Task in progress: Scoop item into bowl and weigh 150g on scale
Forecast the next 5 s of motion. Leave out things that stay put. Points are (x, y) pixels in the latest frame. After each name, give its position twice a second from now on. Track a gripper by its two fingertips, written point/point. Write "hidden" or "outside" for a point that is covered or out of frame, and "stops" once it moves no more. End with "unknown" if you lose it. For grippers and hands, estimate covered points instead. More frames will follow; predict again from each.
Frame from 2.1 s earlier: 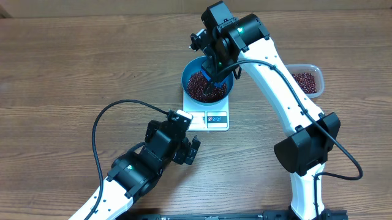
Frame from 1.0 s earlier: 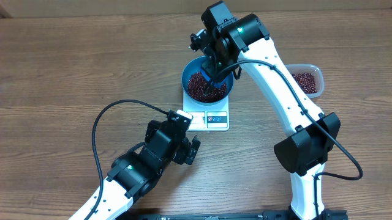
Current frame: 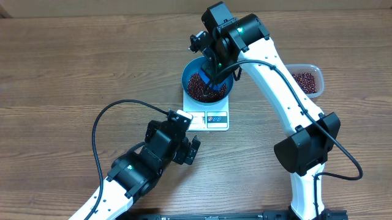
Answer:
blue measuring scoop: (214, 75) (216, 70) (253, 56) (302, 53) (325, 59) (316, 59) (303, 60) (299, 77) (297, 101) (296, 121) (292, 122)
robot's right gripper: (214, 74)/(214, 74) (220, 69)/(220, 69) (259, 53)/(259, 53) (316, 52)/(316, 52) (324, 58)/(324, 58) (318, 55)/(318, 55) (305, 62)/(305, 62) (310, 76)/(310, 76) (309, 114)/(309, 114) (299, 122)/(299, 122) (294, 123)/(297, 126)

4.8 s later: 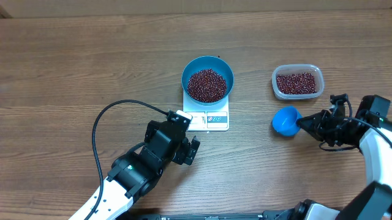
robot's right gripper: (297, 122)/(298, 123) (293, 123)/(303, 133) (306, 112)/(326, 132) (322, 92)/(344, 112) (295, 84)/(326, 89) (266, 119)/(296, 111) (264, 104)/(295, 90) (274, 105)/(311, 89) (272, 127)/(306, 116) (269, 130)/(302, 120) (269, 130)/(302, 120)

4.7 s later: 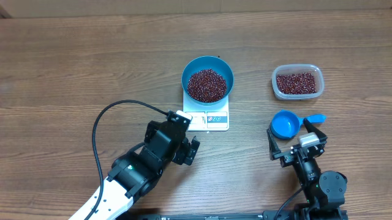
robot's left gripper: (165, 126)/(194, 139) (165, 126)/(194, 139) (165, 126)/(194, 139) (146, 108)/(178, 115) (102, 104)/(137, 102) (106, 119)/(138, 118) (104, 131)/(135, 127) (100, 131)/(132, 127) stops

